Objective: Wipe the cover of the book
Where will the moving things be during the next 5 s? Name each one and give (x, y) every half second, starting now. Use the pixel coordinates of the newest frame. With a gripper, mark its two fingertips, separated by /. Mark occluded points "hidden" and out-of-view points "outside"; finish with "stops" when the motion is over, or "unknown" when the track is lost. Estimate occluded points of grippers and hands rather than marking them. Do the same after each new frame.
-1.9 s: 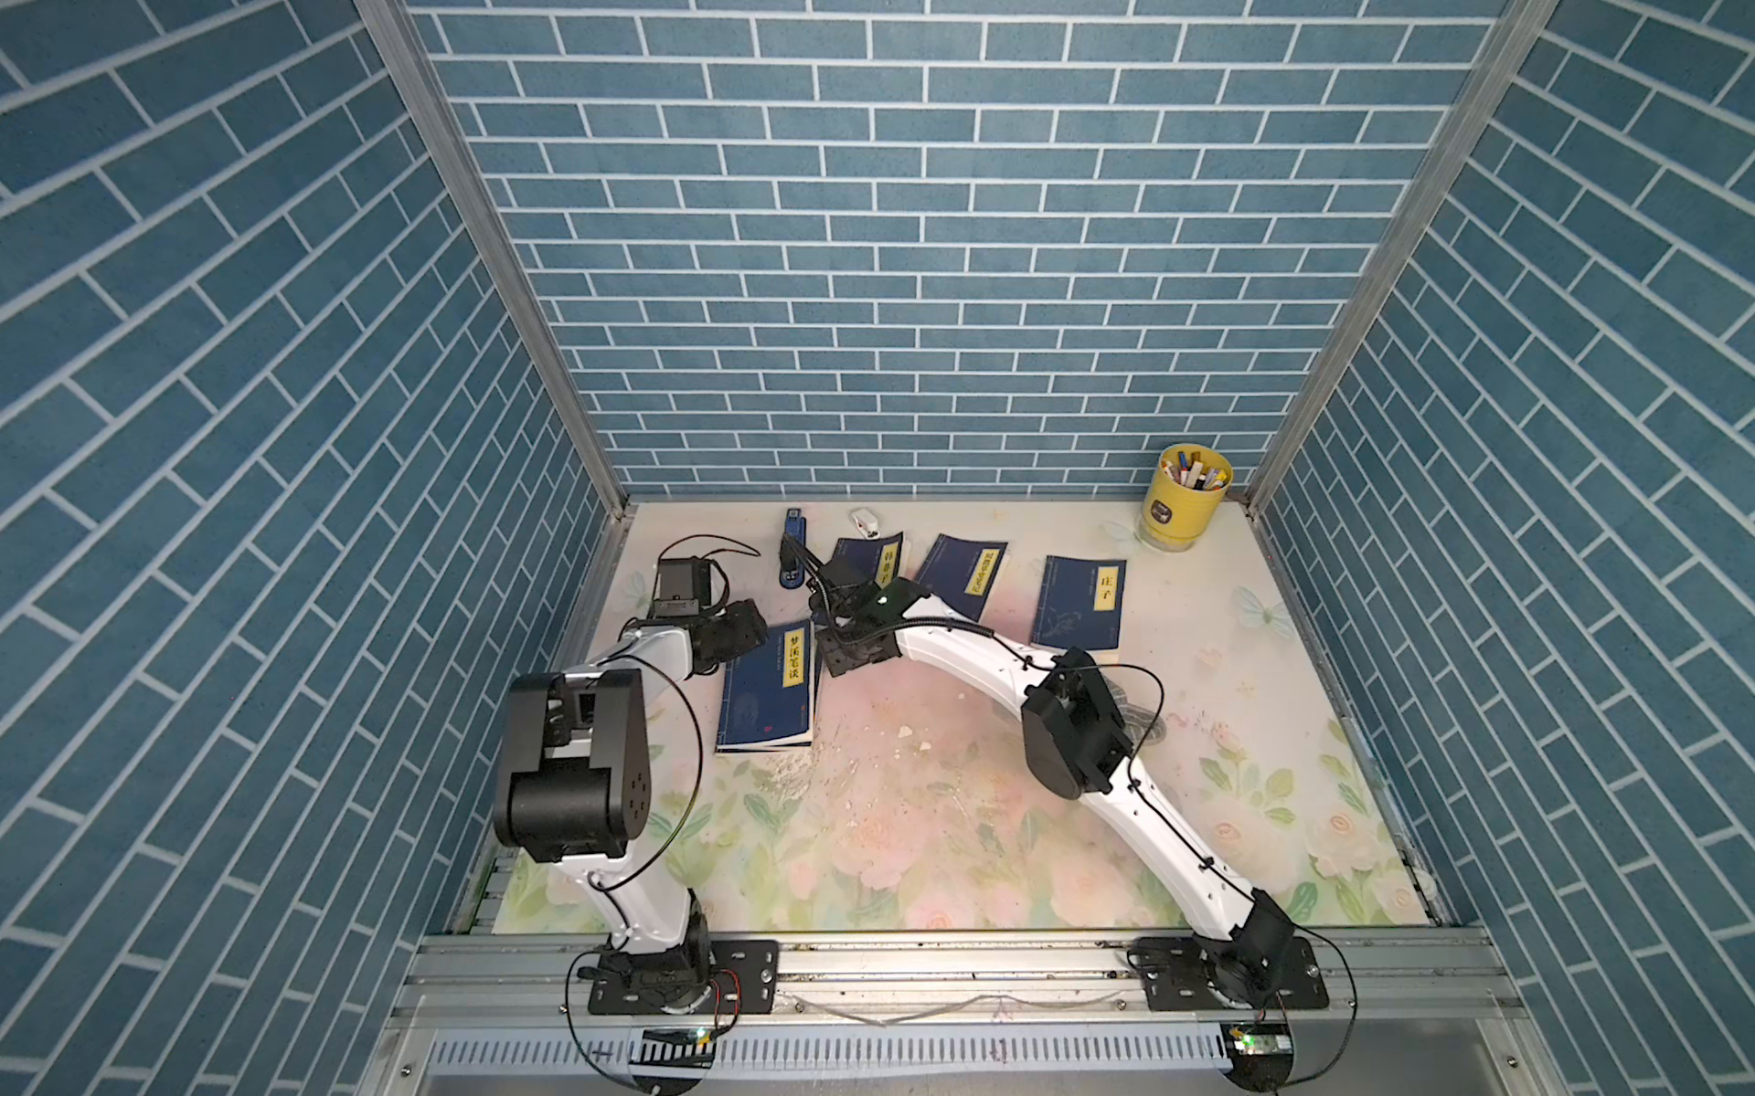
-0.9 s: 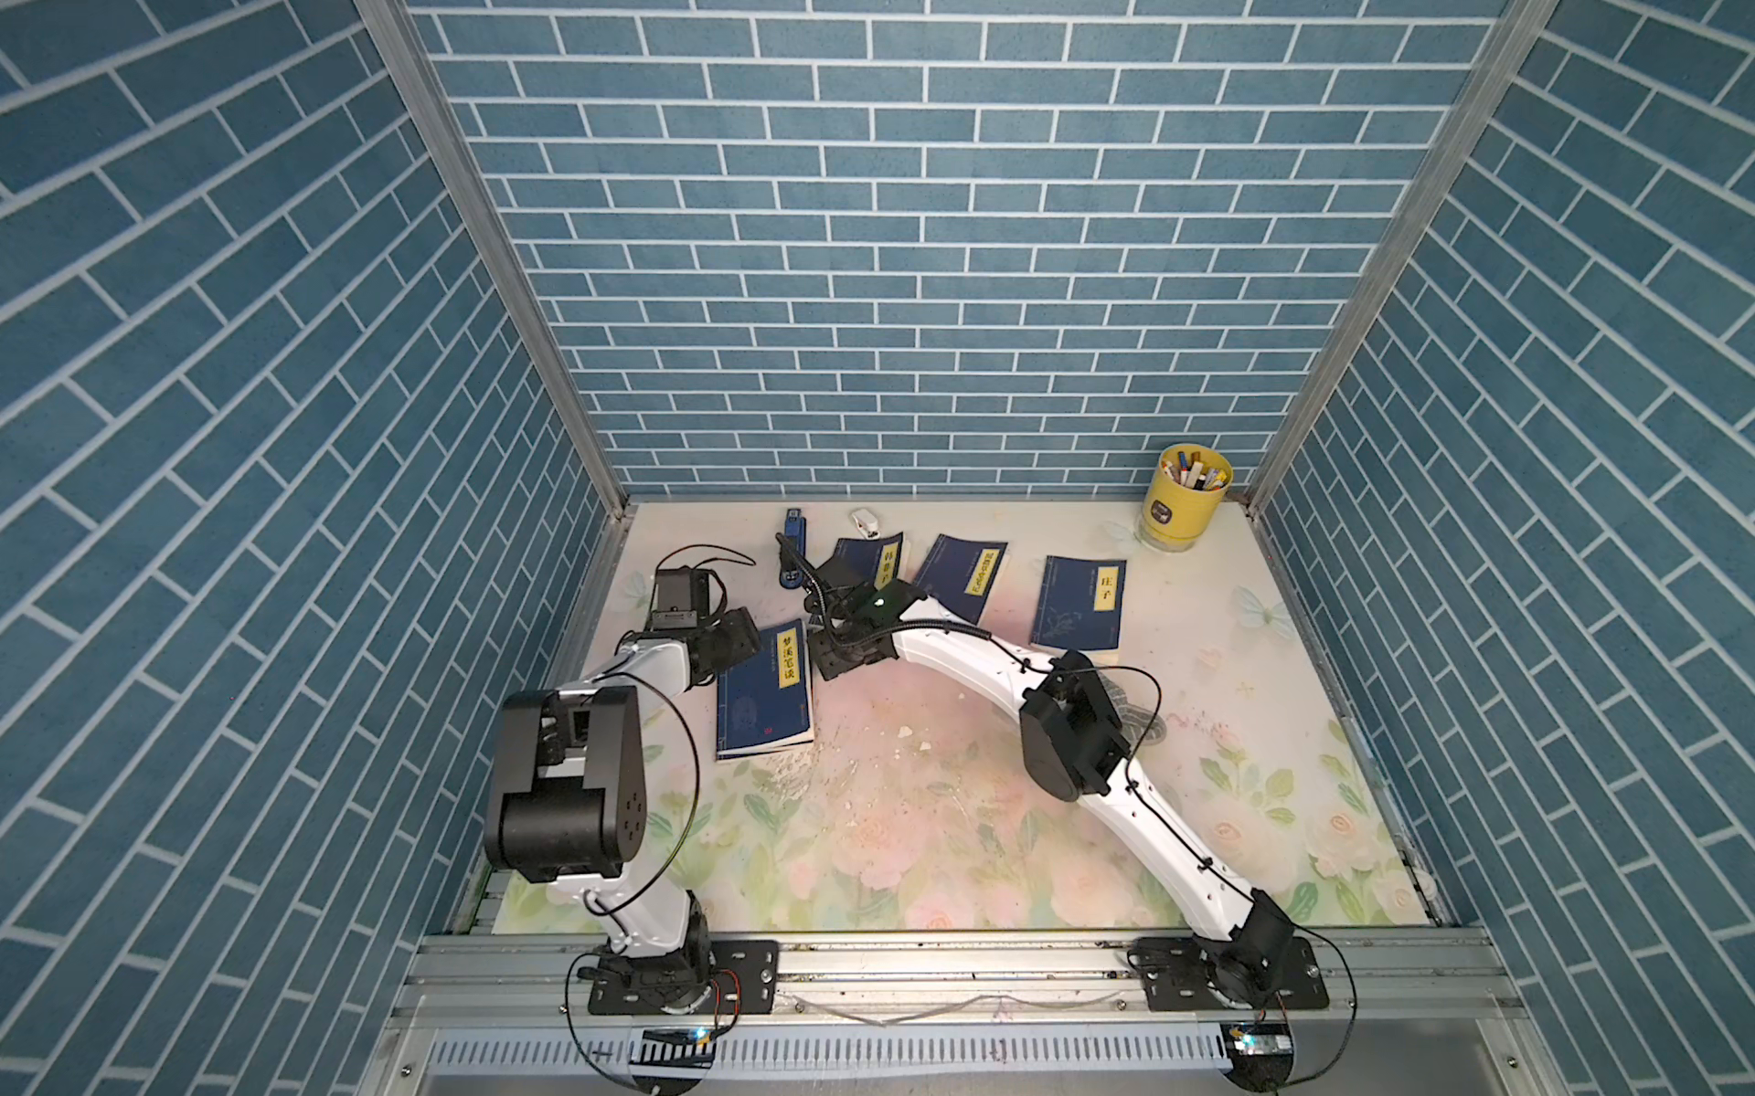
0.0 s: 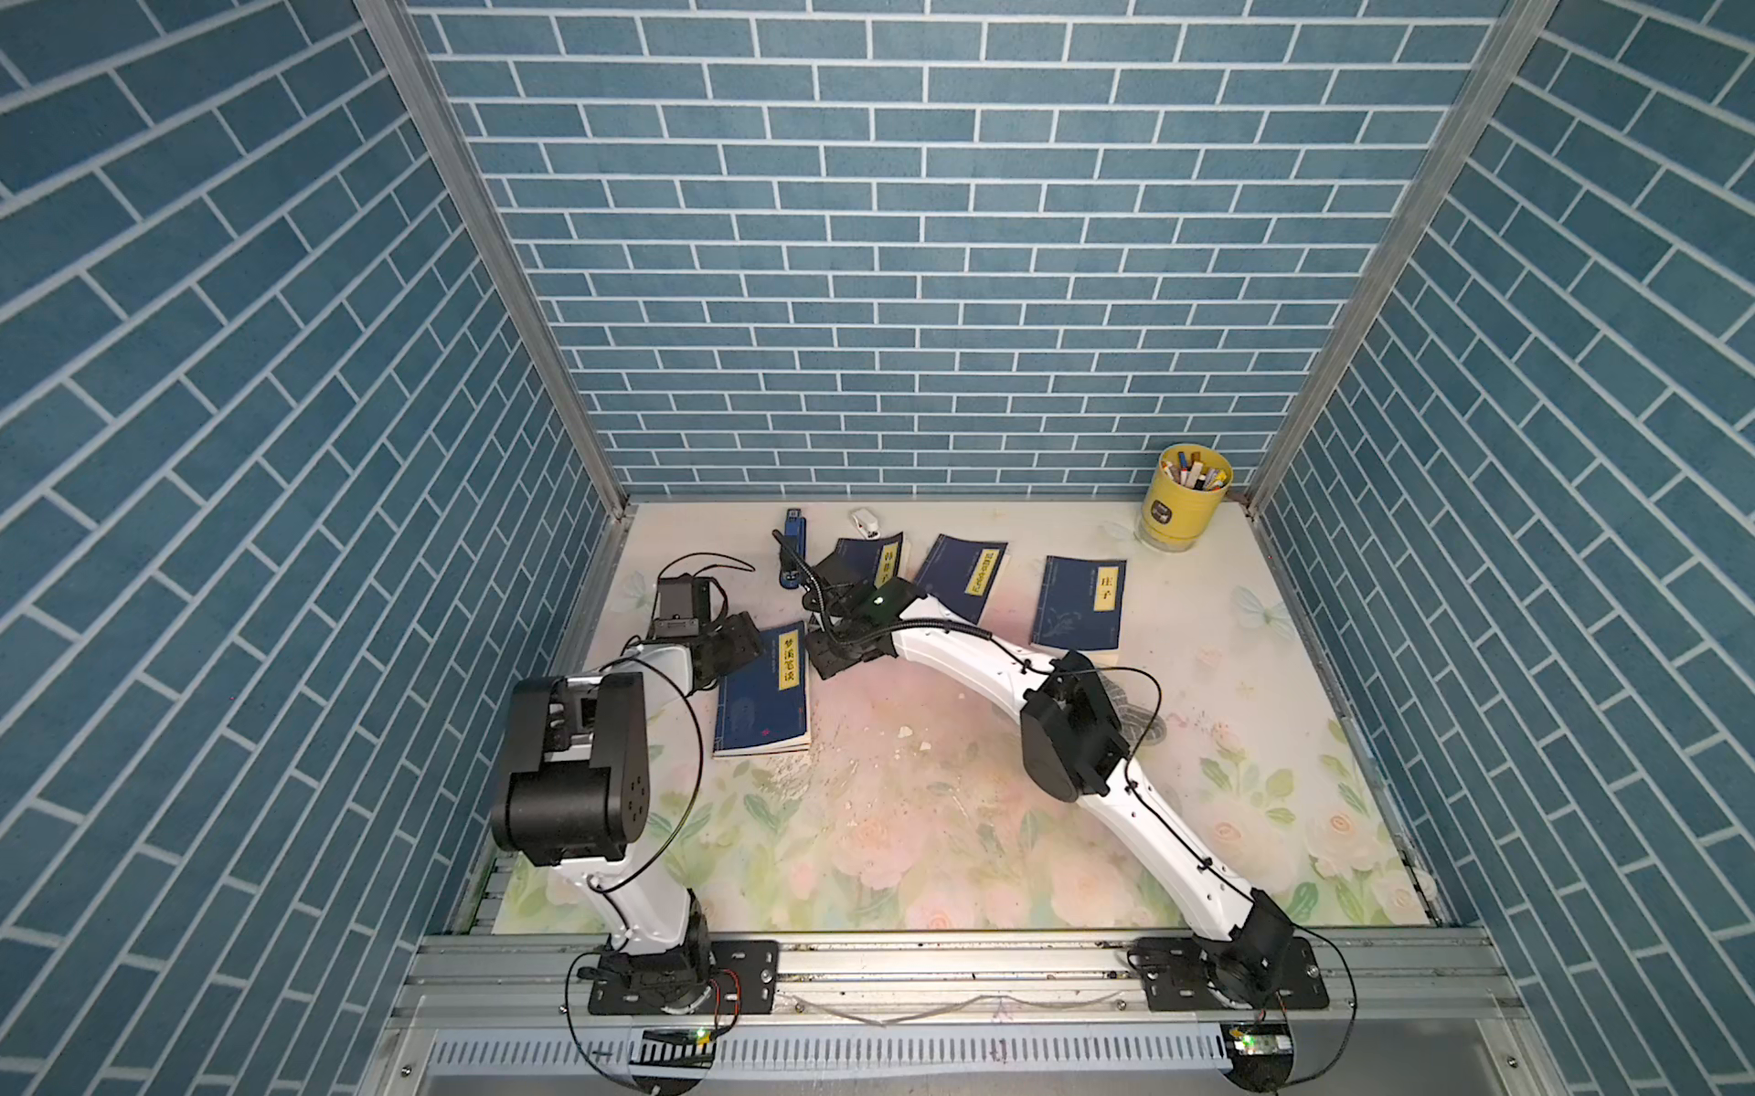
blue book with yellow label: (1080, 603) (1080, 603) (1080, 603) (1080, 603) (1078, 607) (1068, 625) (1033, 669) (1001, 712) (990, 726) stops
grey striped cloth: (1097, 715) (1097, 715) (1097, 715) (1097, 715) (1096, 717) (1091, 727) (1085, 757) (1082, 775) stops
robot's left gripper: (723, 656)/(761, 636) (721, 656)/(759, 636) (741, 609)/(782, 592) (872, 598)/(913, 593) (887, 613)/(930, 611) (874, 607)/(922, 607) (869, 621)/(916, 621) (861, 638)/(909, 639) (872, 640)/(918, 642) (902, 694)/(946, 700) (909, 698)/(952, 704)
robot's right gripper: (809, 663)/(837, 648) (822, 667)/(850, 652) (926, 632)/(957, 620) (1069, 600)/(1102, 601) (1071, 552)/(1102, 555) (1066, 565)/(1093, 568) (1028, 631)/(1055, 628) (993, 679)/(1020, 671) (1045, 657)/(1081, 652) (1080, 754)/(1121, 757) (1060, 764)/(1121, 772)

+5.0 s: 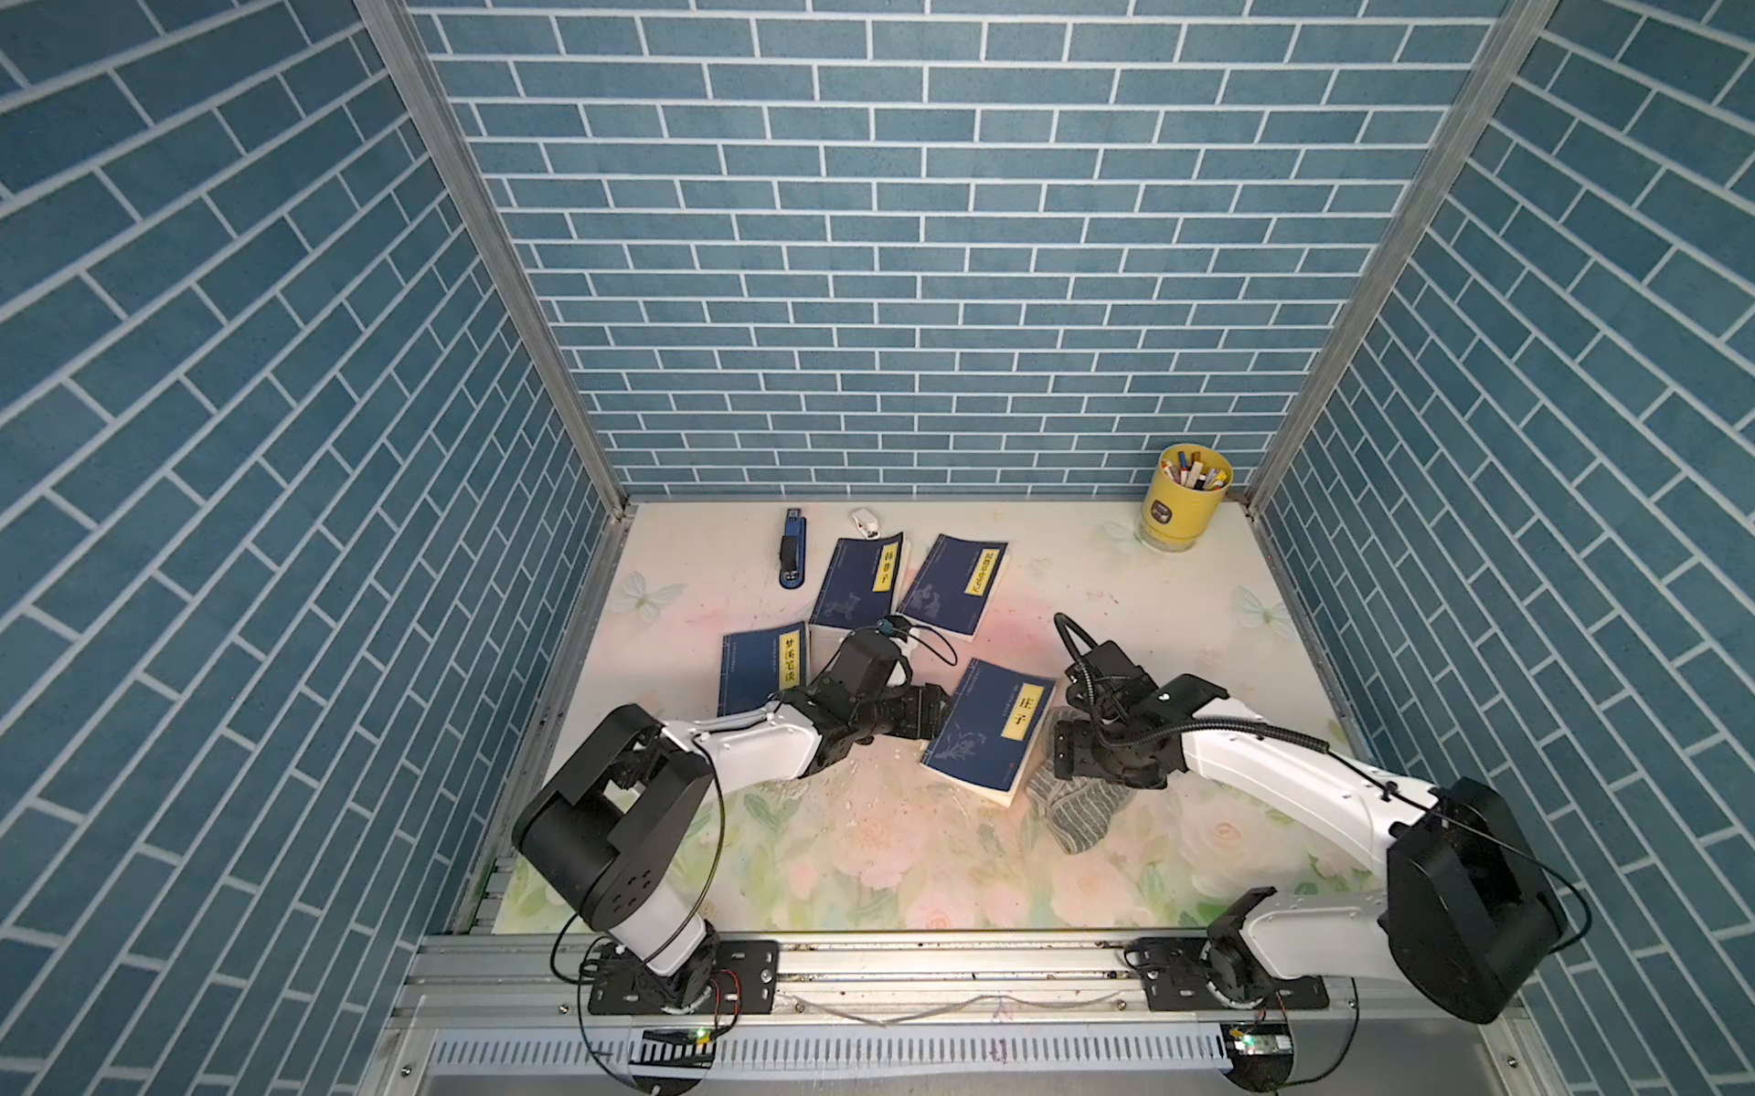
grey striped cloth: (1080, 784) (1083, 789) (1086, 789) (1052, 755) (1051, 717) (1011, 688) (1002, 712) (1005, 723) (999, 710) (1006, 775) (987, 715)
robot's left gripper: (909, 698)/(952, 704) (908, 700)/(951, 706) (907, 703)/(951, 709) (923, 719)/(960, 724) (919, 734)/(957, 737) (883, 688)/(928, 688) (843, 666)/(898, 664) (834, 641)/(893, 638) (825, 638)/(885, 635) stops
robot's right gripper: (1060, 764)/(1121, 772) (1051, 775)/(1112, 782) (1085, 774)/(1085, 774) (1040, 732)/(1042, 732) (1040, 700)/(1042, 700) (997, 641)/(999, 641) (992, 698)/(994, 698) (999, 744)/(1000, 744) (988, 678)/(990, 678) (995, 761)/(997, 760) (978, 696)/(980, 696)

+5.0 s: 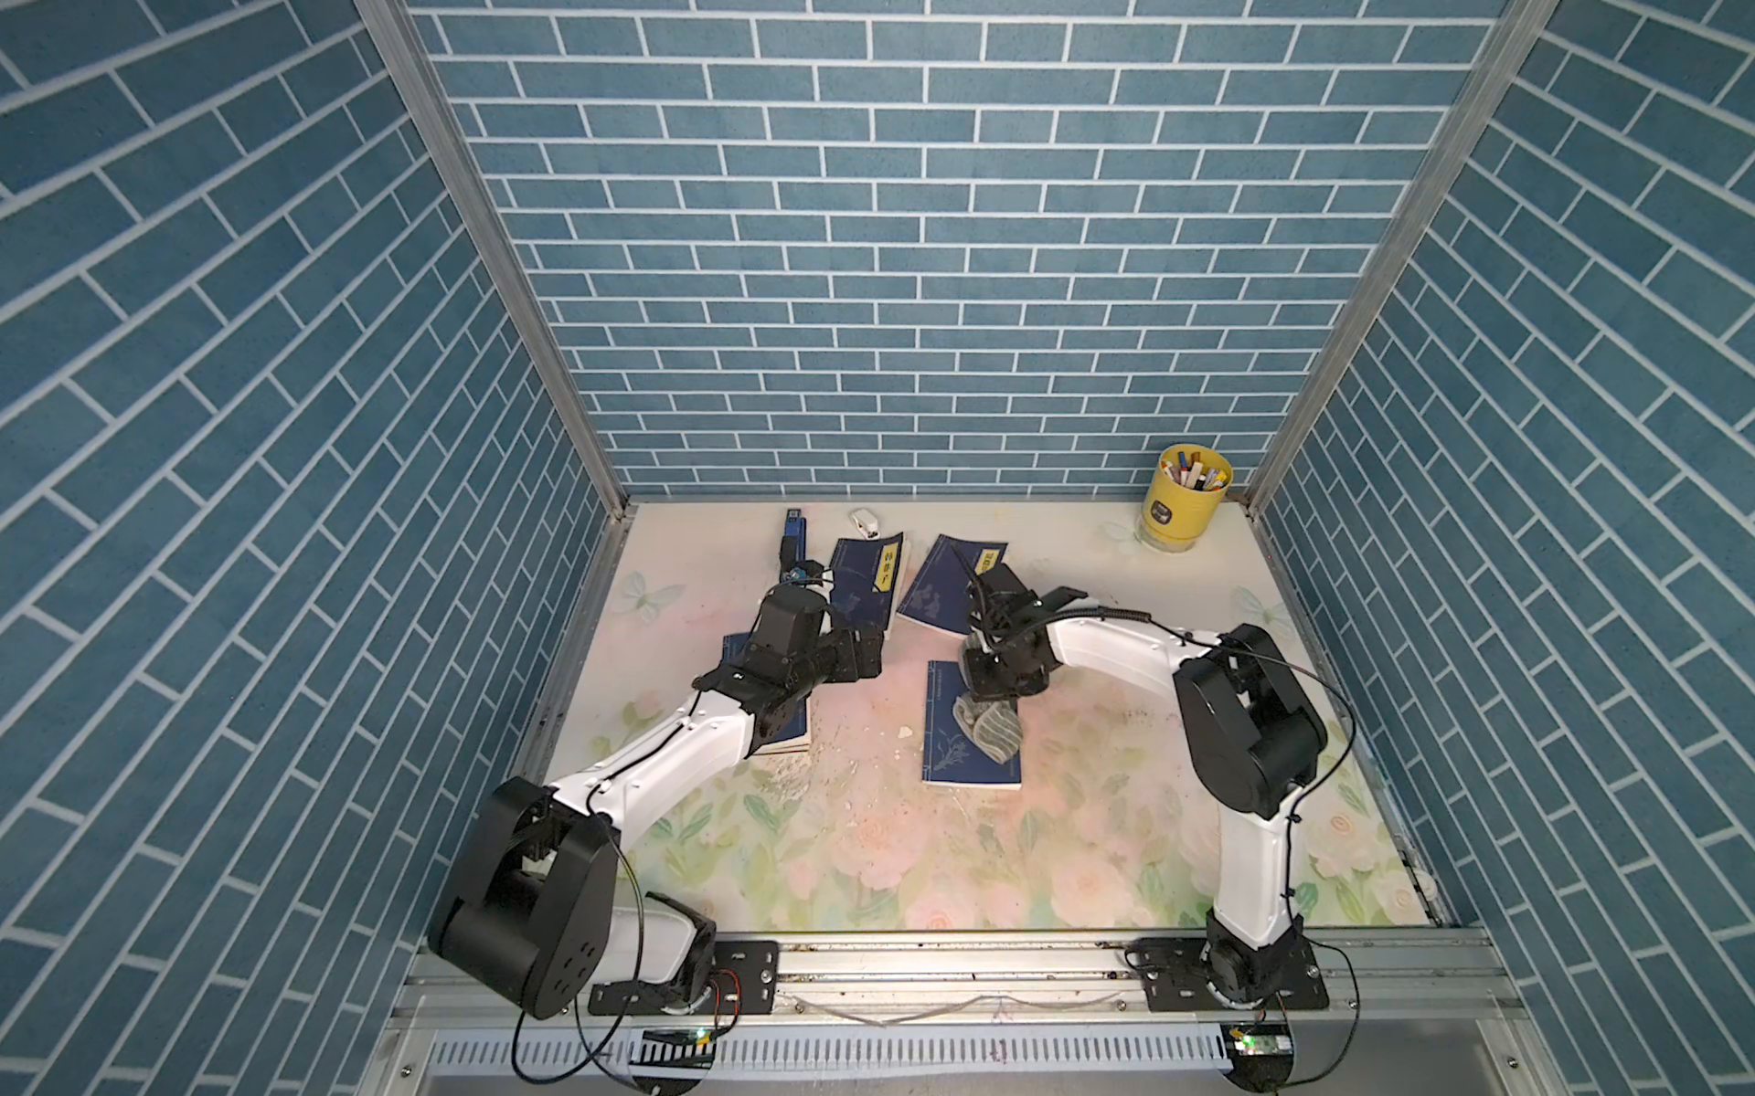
grey striped cloth: (987, 715) (971, 764) (956, 702) (949, 747) (951, 710) (950, 740) (953, 722) (959, 727) (965, 696) (990, 759) (1001, 704)
robot's right gripper: (978, 696)/(980, 696) (959, 753)/(961, 753) (945, 675)/(946, 675) (938, 741)/(940, 740) (938, 679)/(939, 679) (939, 763)/(940, 762) (938, 676)/(940, 676) (953, 766)/(955, 765) (957, 685)/(959, 684) (982, 749)/(984, 748) (998, 690)/(1000, 690)

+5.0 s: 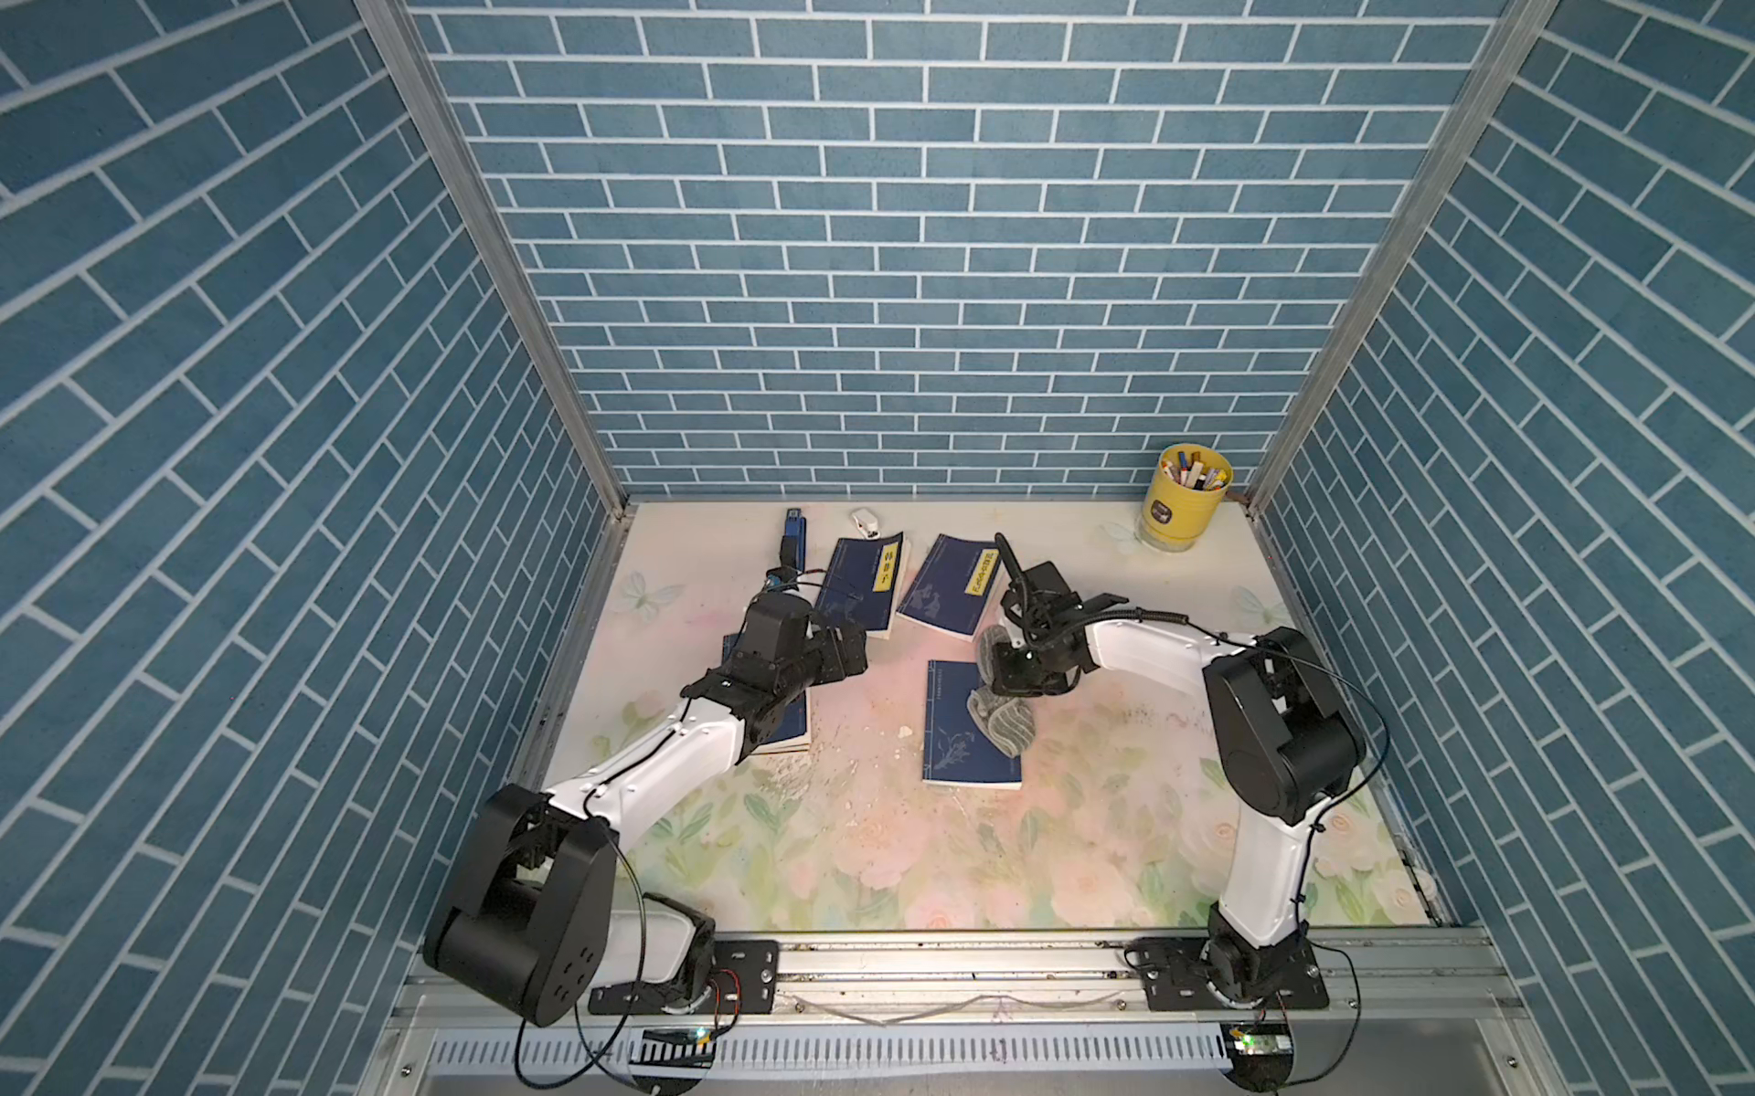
blue book with yellow label: (971, 721) (971, 721) (971, 721) (971, 721) (971, 721) (967, 725) (966, 725) (967, 717) (950, 692) (891, 648) (818, 641)
grey striped cloth: (1001, 704) (1083, 713) (1093, 715) (1085, 715) (1077, 715) (1075, 715) (1075, 715) (1074, 715) (1071, 714) stops
robot's left gripper: (803, 644)/(862, 632) (806, 650)/(865, 638) (827, 657)/(882, 648) (846, 670)/(901, 663) (868, 702)/(919, 696) (901, 725)/(945, 719) (921, 721)/(952, 714) (931, 710)/(951, 702) (945, 704)/(949, 703) (888, 645)/(893, 643) (781, 626)/(786, 624)
robot's right gripper: (998, 690)/(1000, 690) (1078, 692)/(1080, 692) (1091, 667)/(1119, 667) (1060, 674)/(1098, 672) (997, 723)/(1022, 720) (1007, 743)/(1016, 743) (1003, 741)/(1010, 741) (1002, 740)/(1009, 740) (984, 731)/(991, 731) (970, 693)/(1001, 691) (963, 675)/(996, 671)

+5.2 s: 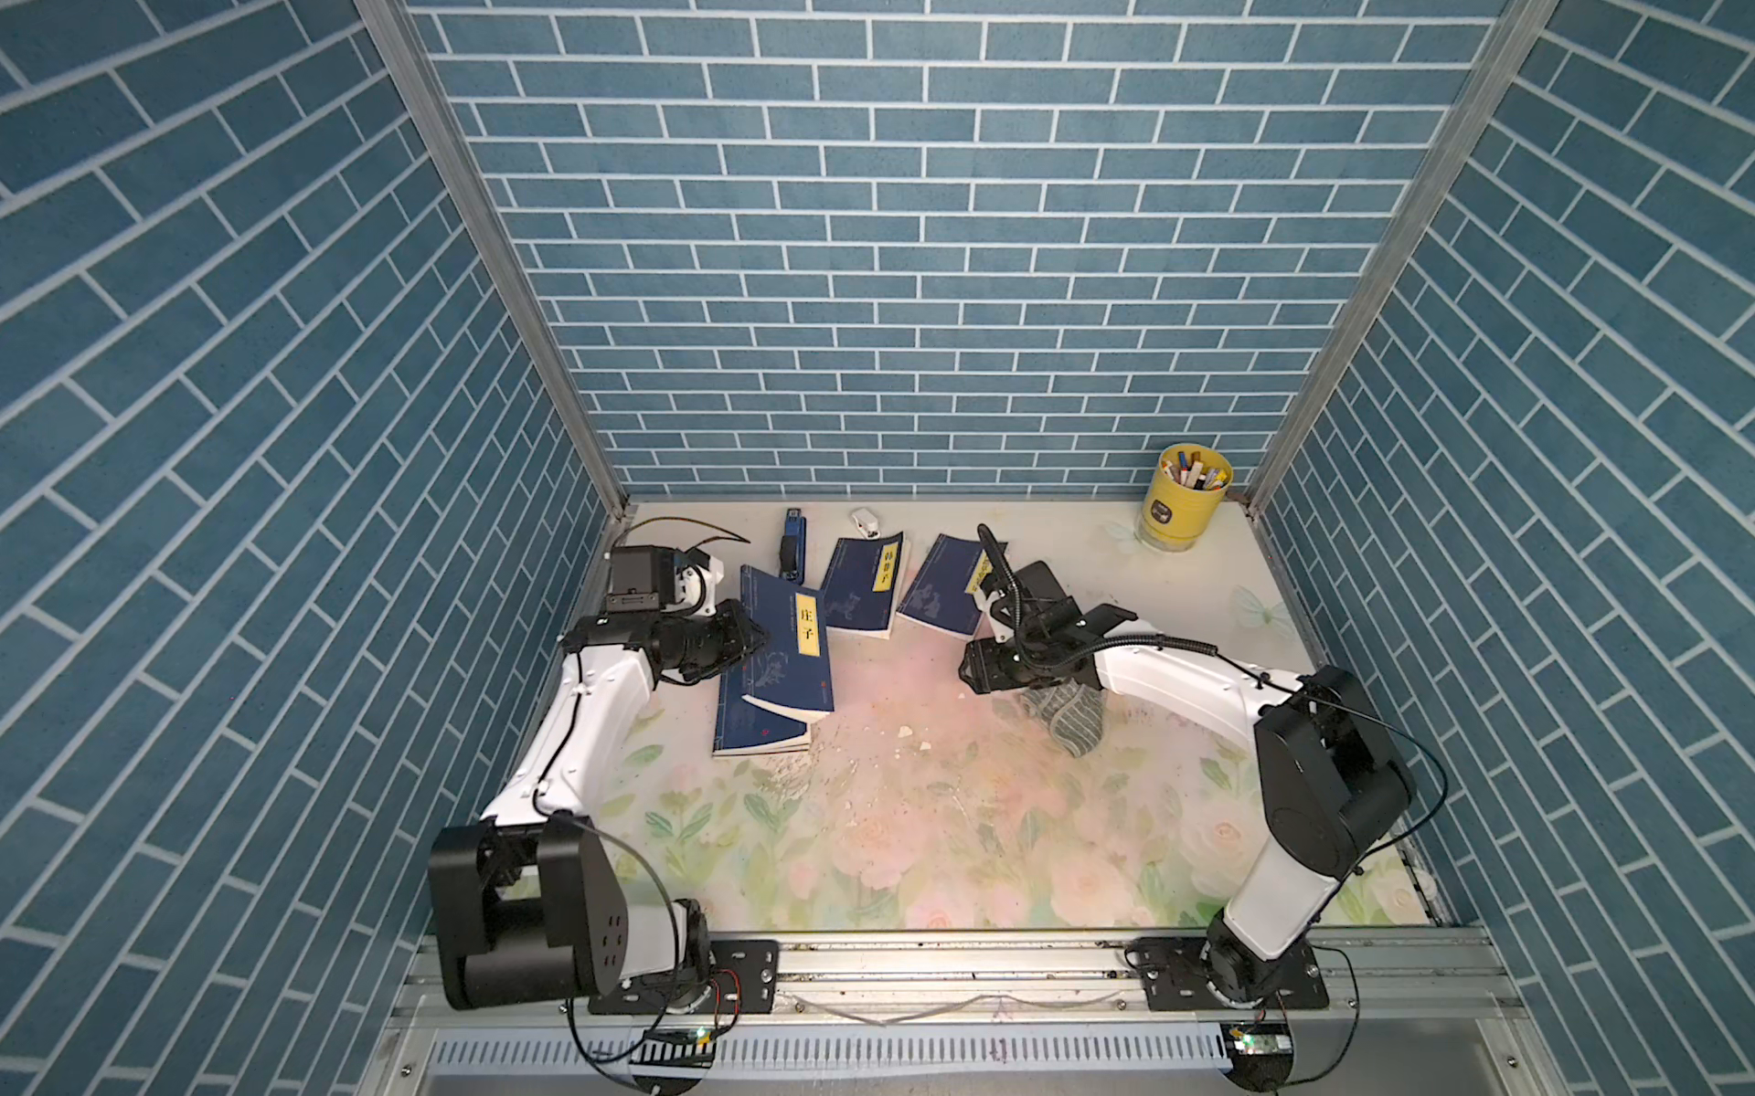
blue book with yellow label: (787, 644) (782, 666) (782, 630) (750, 657) (757, 680) (757, 680) (752, 677) (747, 679) (750, 680) stops
robot's left gripper: (765, 639)/(770, 636) (759, 658)/(764, 654) (757, 624)/(762, 621) (723, 653)/(728, 649) (730, 681)/(735, 677) (731, 683)/(736, 679) (711, 692)/(733, 681) (695, 685)/(729, 671) (698, 674)/(739, 657) (713, 675)/(754, 660) (719, 677)/(758, 663)

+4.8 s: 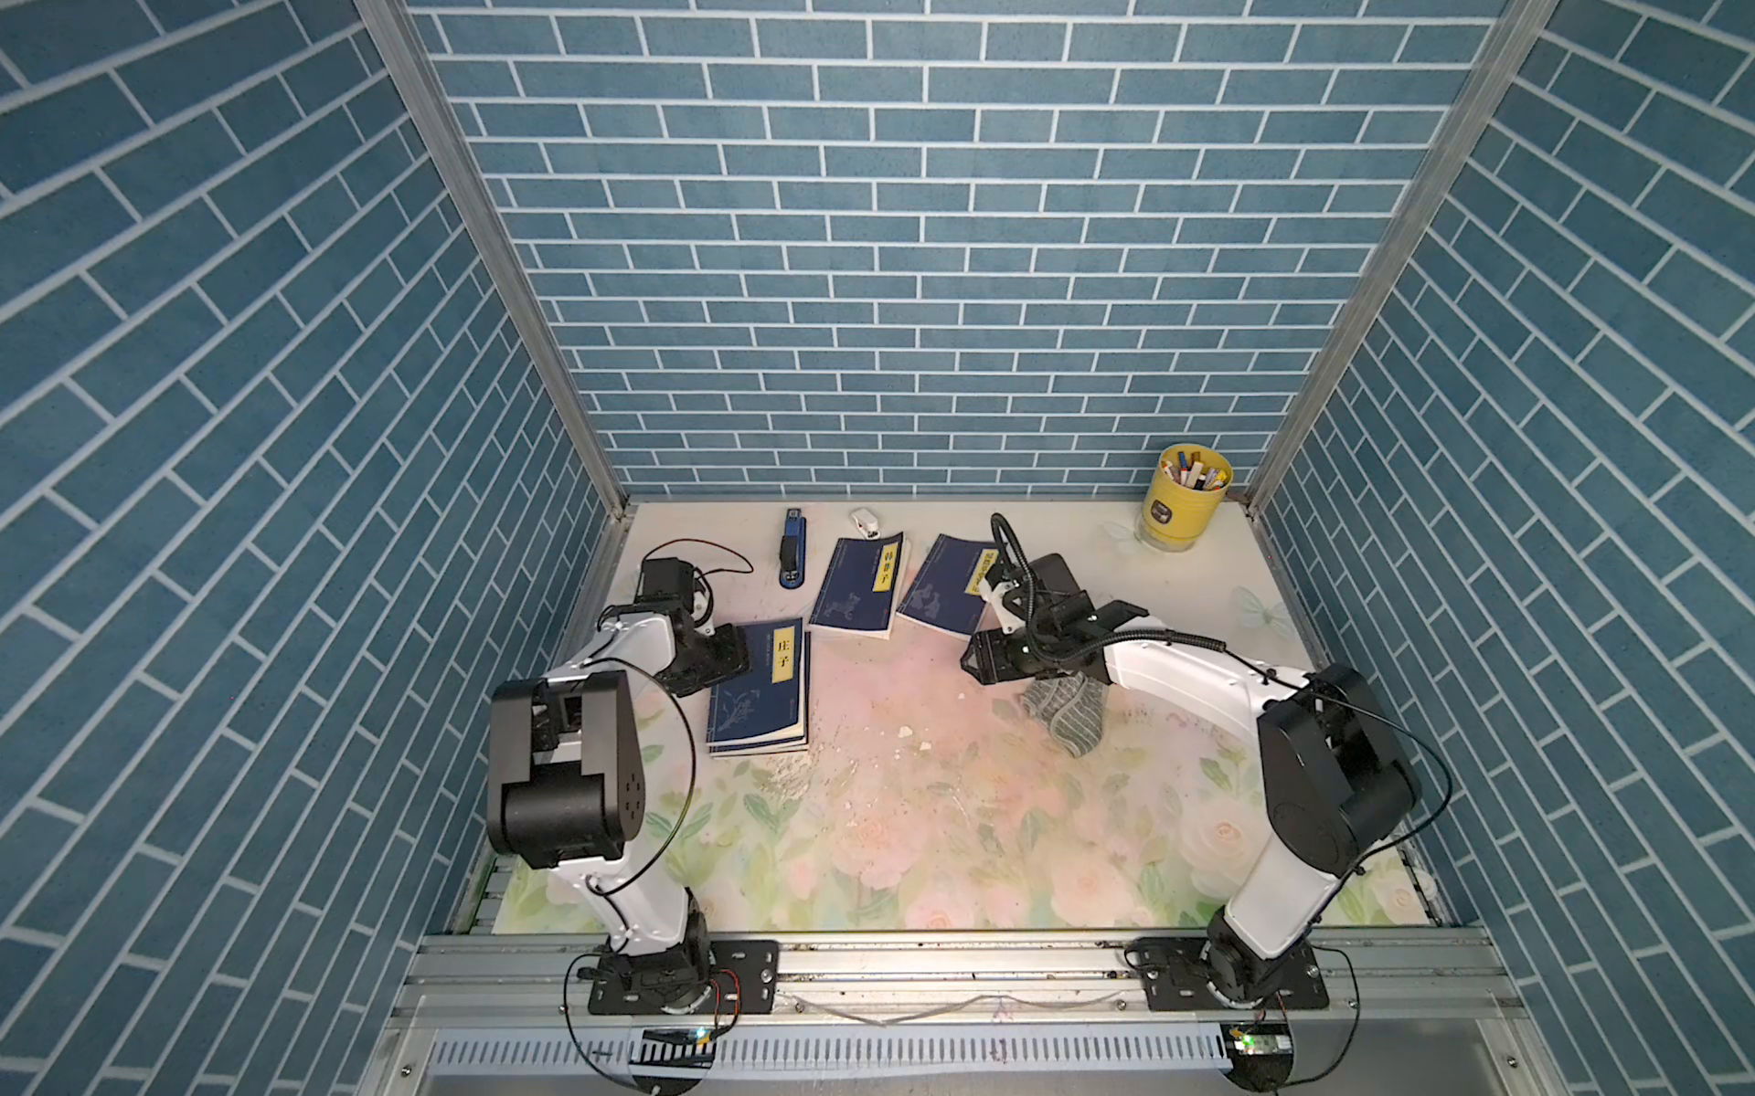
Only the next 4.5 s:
blue book with yellow label: (954, 584) (954, 584) (954, 584) (954, 584) (953, 585) (950, 586) (946, 586) (946, 587) (946, 606) (960, 688)
robot's left gripper: (715, 678)/(755, 663) (723, 677)/(762, 663) (707, 618)/(751, 606) (776, 620)/(819, 609) (795, 613)/(841, 603) (798, 616)/(843, 607) (799, 617)/(843, 608) stops
robot's right gripper: (963, 663)/(995, 658) (963, 663)/(995, 658) (979, 629)/(1009, 628) (986, 579)/(1009, 583) (977, 581)/(996, 585) (976, 575)/(987, 578) (973, 578)/(981, 581) (971, 577)/(975, 579) (975, 595)/(975, 595) (988, 676)/(988, 676)

